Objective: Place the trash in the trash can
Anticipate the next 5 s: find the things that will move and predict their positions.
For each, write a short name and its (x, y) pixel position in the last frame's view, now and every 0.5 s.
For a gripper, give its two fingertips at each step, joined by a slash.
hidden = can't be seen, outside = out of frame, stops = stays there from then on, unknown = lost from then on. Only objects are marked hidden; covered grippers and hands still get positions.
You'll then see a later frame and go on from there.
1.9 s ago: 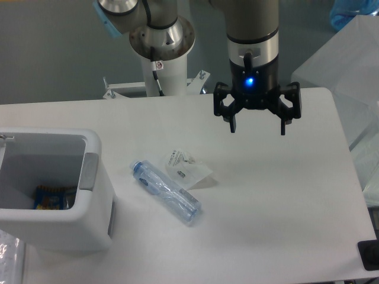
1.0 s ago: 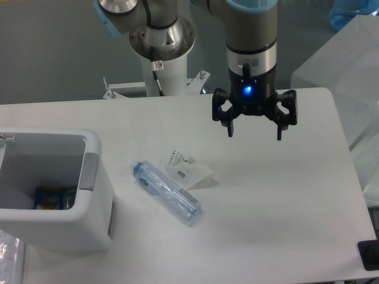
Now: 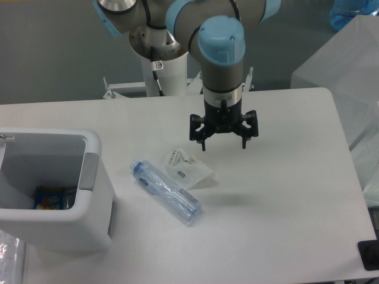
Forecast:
white plastic wrapper: (187, 169) (187, 169) (187, 169) (187, 169) (187, 169) (187, 169) (189, 165) (190, 158) (189, 156) (194, 156) (215, 173)
gripper: (242, 146)/(205, 148) (223, 164)/(190, 167) (222, 167)/(192, 176) (223, 169)/(195, 179) (218, 165)/(191, 176) (213, 167)/(186, 178) (208, 169)/(189, 176) (203, 171)/(193, 175) (198, 172)/(197, 173) (202, 173)/(202, 173) (238, 189)/(238, 189)

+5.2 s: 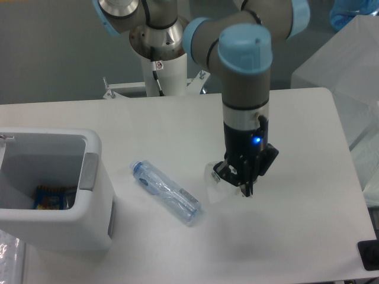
white plastic wrapper: (226, 182) (203, 182) (134, 175) (67, 170) (42, 174) (51, 185) (53, 190) stops
gripper: (248, 192)/(248, 192) (238, 187)/(238, 187) (156, 180)/(156, 180) (61, 171)/(61, 171) (34, 183)/(34, 183) (30, 187)/(25, 186) (49, 182)/(5, 177) (169, 186)/(117, 192) (222, 196)/(185, 210) (229, 193)/(198, 210) (220, 193)/(192, 211)

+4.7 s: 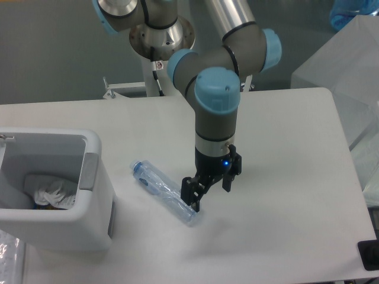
gripper: (225, 189)/(197, 207) (215, 197)/(188, 214) (211, 199)/(184, 217) (211, 201)/(186, 221) (210, 200)/(187, 222) (204, 203)/(181, 225) stops

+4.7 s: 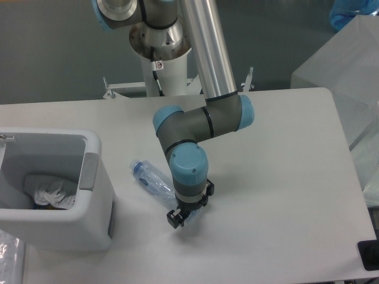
clear blue plastic bottle: (166, 192) (166, 191) (166, 189) (171, 191) (191, 201) (210, 214) (187, 198) (101, 176) (40, 173) (28, 178) (52, 190)
gripper: (202, 205)/(182, 223) (201, 206)/(182, 223) (198, 205)/(183, 219) (201, 208)/(185, 222) (228, 217)/(208, 233) (271, 238)/(244, 256) (234, 211)/(194, 222) (131, 185)/(82, 189) (59, 194)/(11, 194) (44, 203)/outside (45, 203)/outside

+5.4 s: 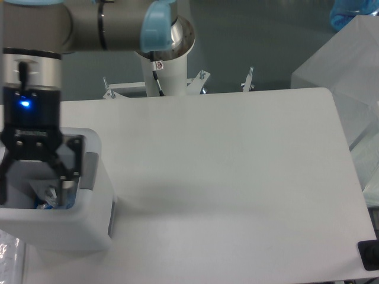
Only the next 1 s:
gripper: (54, 201)/outside (196, 198)/(142, 211) (274, 176)/(225, 183)

